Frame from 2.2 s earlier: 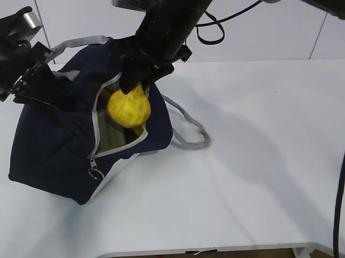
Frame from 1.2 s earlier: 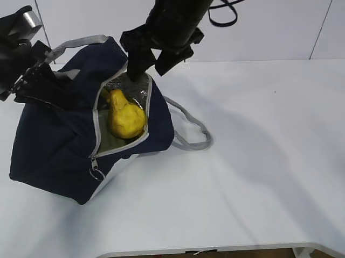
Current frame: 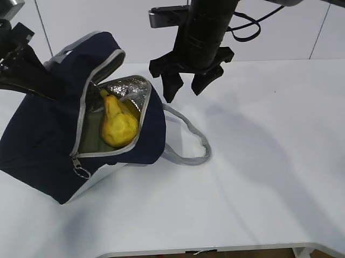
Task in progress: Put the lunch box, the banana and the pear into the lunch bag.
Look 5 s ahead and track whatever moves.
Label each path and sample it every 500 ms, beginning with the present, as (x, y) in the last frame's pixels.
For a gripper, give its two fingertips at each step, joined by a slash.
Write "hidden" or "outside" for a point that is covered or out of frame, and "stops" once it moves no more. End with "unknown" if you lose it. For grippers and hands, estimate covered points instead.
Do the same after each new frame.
robot's left gripper: (60, 96)/(60, 96) (60, 96)/(60, 96) (60, 96)/(60, 96) (60, 96)/(60, 96) (60, 95)/(60, 95) (63, 93)/(63, 93) (63, 92)/(63, 92) (63, 92)/(63, 92) (63, 92)/(63, 92) (63, 92)/(63, 92) (65, 90)/(65, 90)
robot's right gripper: (169, 98)/(194, 91) (161, 98)/(187, 94) (158, 82)/(180, 84) (177, 94)/(192, 101) (167, 106)/(178, 116) (166, 101)/(179, 112) (161, 115)/(171, 128) (152, 117)/(163, 130) (152, 117)/(163, 129) (157, 122)/(160, 125) (159, 124)/(160, 124)

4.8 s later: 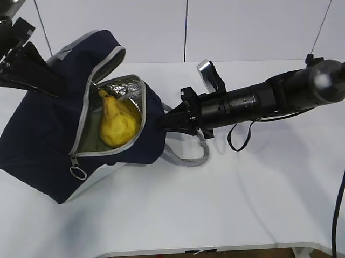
yellow pear: (118, 122) (122, 118) (151, 106) (191, 110) (208, 105) (202, 108) (193, 113) (190, 114) (190, 114) (192, 114) hidden
navy lunch bag: (80, 119) (89, 113) (128, 105) (172, 108) (190, 102) (201, 104) (206, 107) (202, 109) (204, 111) (205, 115) (205, 118)
yellow banana: (123, 109) (130, 106) (156, 96) (188, 102) (202, 102) hidden hidden hidden hidden hidden hidden
green lunch box: (95, 134) (101, 130) (133, 124) (175, 125) (194, 118) hidden hidden hidden hidden hidden hidden
robot's left gripper: (63, 92)/(63, 92) (74, 78)/(74, 78) (100, 62)/(100, 62) (141, 68)/(141, 68) (146, 59)/(146, 59) (143, 66)/(143, 66) (159, 91)/(159, 91) (157, 92)/(157, 92) (157, 94)/(157, 94) (150, 104)/(163, 92) (148, 111)/(165, 94)
robot's right gripper: (158, 124)/(159, 125) (170, 114)/(170, 114) (199, 93)/(200, 93) (240, 80)/(241, 80) (257, 67)/(258, 67) (259, 53)/(260, 53) (255, 55)/(256, 54) (248, 65)/(249, 64) (244, 69)/(255, 67) (252, 58)/(274, 52) (274, 45)/(298, 37)

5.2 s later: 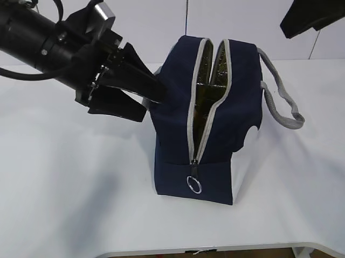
robot's left gripper: (144, 115)/(161, 98) (123, 92)/(135, 79) (52, 92)/(69, 90) (18, 66)/(35, 65) (6, 52)/(22, 48) (12, 48)/(26, 43) (1, 48)/(15, 44) outside/(11, 47) stops
robot's right gripper: (286, 31)/(310, 24) (316, 9)/(343, 2) outside outside outside outside outside (310, 206)/(328, 173) (290, 194)/(310, 160) (252, 224)/(266, 195) (229, 237)/(239, 208)

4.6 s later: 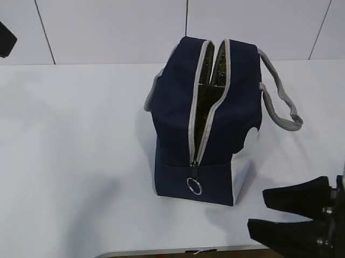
navy lunch bag: (204, 119) (204, 119) (204, 119) (204, 119) (204, 119) (204, 119) (202, 119) (201, 119) (198, 115) stops
robot's right gripper: (248, 231)/(261, 201) (226, 234)/(236, 207) (211, 219)/(221, 198) (198, 218)/(208, 202) (196, 214)/(206, 198) (192, 203)/(201, 187) (186, 202)/(194, 187) (187, 199)/(193, 188) (185, 186)/(191, 176) (187, 179)/(191, 172) (191, 176)/(191, 175)

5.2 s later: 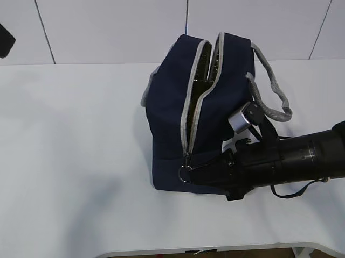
navy lunch bag: (199, 113) (199, 113) (199, 113) (200, 112) (202, 107) (204, 103) (206, 101) (206, 101) (205, 101) (203, 100) (199, 99)
robot's left gripper: outside/(10, 48) outside/(11, 47) (14, 60)/(26, 58) (44, 82)/(56, 80) (48, 84)/(60, 82) (50, 86)/(61, 86) (105, 101)/(119, 107) (161, 112)/(179, 122) (180, 110)/(184, 112) (171, 111)/(172, 112) (162, 110)/(162, 110)
robot's right gripper: (192, 176)/(192, 176) (190, 177)/(190, 177) (195, 181)/(195, 180) (206, 158)/(207, 157) (212, 119)/(212, 119) (213, 71)/(214, 71) (219, 67)/(219, 66) (219, 68)/(219, 67) (220, 66)/(220, 65) (223, 41)/(224, 40) (221, 37)/(221, 37)

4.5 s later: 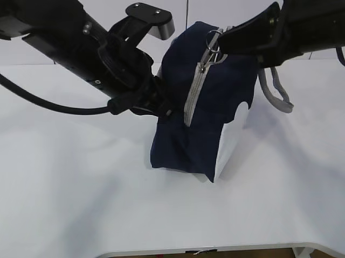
navy lunch bag: (203, 101) (200, 99) (196, 98) (195, 98) (194, 99) (193, 100) (189, 102) (179, 109) (174, 113) (171, 114) (167, 116)
robot's left gripper: (172, 112)/(172, 112) (162, 110)/(163, 110) (157, 109)/(158, 109) (160, 103)/(160, 103) (159, 106)/(159, 106) (155, 105)/(156, 105) (152, 110)/(153, 110) (126, 86)/(143, 97) (126, 38)/(150, 44) (154, 47)/(176, 53) (162, 63)/(163, 63)
robot's right gripper: (223, 43)/(223, 42) (221, 38)/(221, 38) (210, 24)/(211, 24) (231, 1)/(232, 1) (242, 11)/(243, 11) (241, 6)/(242, 6) (226, 17)/(227, 17) (216, 21)/(217, 21) (213, 22)/(213, 22) (212, 22)/(213, 22) (210, 29)/(211, 29)

